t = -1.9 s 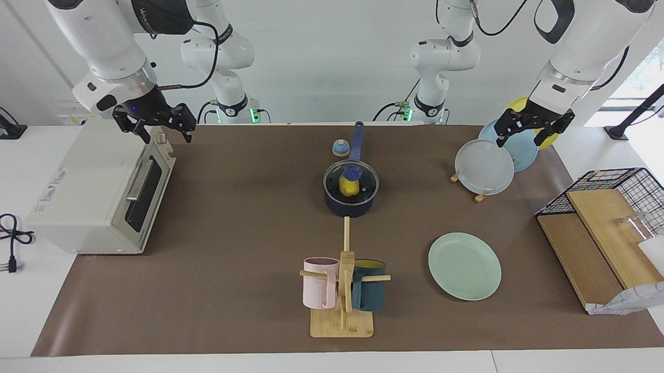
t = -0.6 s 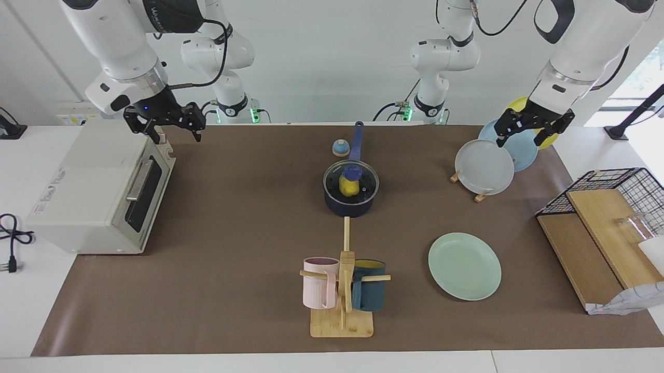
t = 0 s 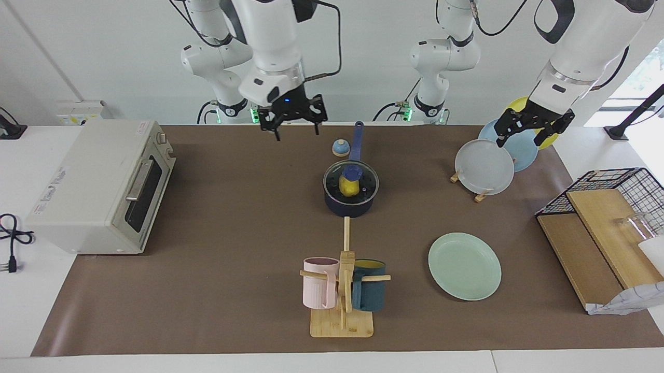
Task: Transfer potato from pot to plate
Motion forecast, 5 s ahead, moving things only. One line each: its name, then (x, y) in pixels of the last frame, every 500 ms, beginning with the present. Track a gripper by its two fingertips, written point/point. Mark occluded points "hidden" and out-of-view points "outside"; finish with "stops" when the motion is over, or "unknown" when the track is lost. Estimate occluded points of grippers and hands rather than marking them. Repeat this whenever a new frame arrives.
glass pot lid with blue knob: (351, 181) (351, 181) (351, 181) (351, 181) (350, 181) (352, 180) (336, 187) (285, 204) (222, 219) (213, 217) (214, 215)
robot's left gripper: (502, 144)/(537, 143) (502, 144)/(537, 143) (502, 144)/(537, 143) (502, 144)/(537, 143) (502, 144)/(537, 143) (502, 144)/(537, 143) (502, 144)/(537, 143) (499, 144)/(534, 143) (459, 141)/(494, 142) (372, 150)/(403, 151) (342, 175)/(371, 176)
robot's right gripper: (281, 139)/(316, 134) (347, 167)/(377, 161) (343, 180)/(371, 174) (342, 183)/(370, 176) (344, 183)/(366, 178) (349, 183)/(361, 180) (342, 185)/(355, 182) (279, 208)/(292, 204) (217, 223)/(231, 217) (207, 223)/(219, 217) (199, 219)/(225, 207)

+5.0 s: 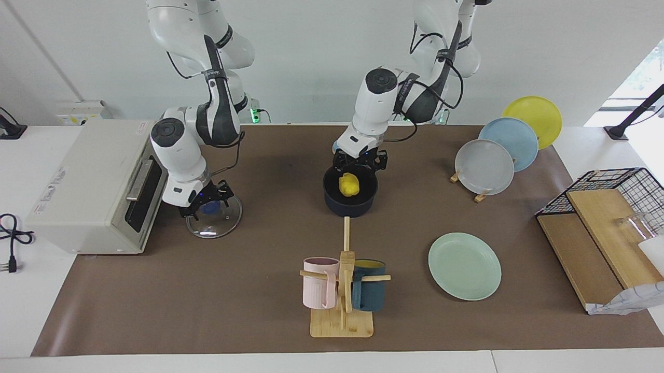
yellow potato: (349, 184) (349, 184) (349, 184) (349, 184) (347, 185) (345, 185) (350, 184) (361, 177) (417, 193) (446, 234) (460, 256)
robot's left gripper: (342, 176)/(370, 176) (340, 181)/(367, 180) (336, 182)/(362, 180) (331, 181)/(356, 179) (332, 181)/(354, 179) (335, 182)/(350, 180) (340, 179)/(356, 177) (363, 172)/(379, 170) (433, 199)/(451, 197) (458, 241)/(475, 241) (452, 249)/(468, 248)
robot's right gripper: (198, 218)/(225, 207) (178, 186)/(213, 178) (159, 141)/(198, 139) (155, 140)/(194, 137) (153, 139)/(192, 137) (145, 140)/(184, 139) (148, 140)/(187, 139) (150, 138)/(189, 137) stops

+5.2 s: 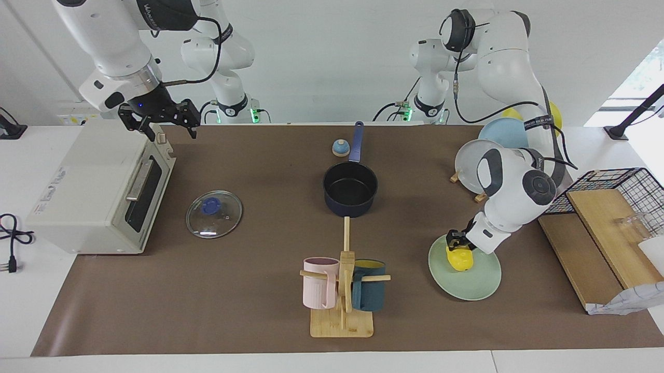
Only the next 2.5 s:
robot's left gripper: (452, 249)/(470, 249) (461, 248)/(491, 248) (508, 196)/(542, 194) (504, 150)/(538, 149) (498, 148)/(531, 147) (498, 141)/(533, 139)

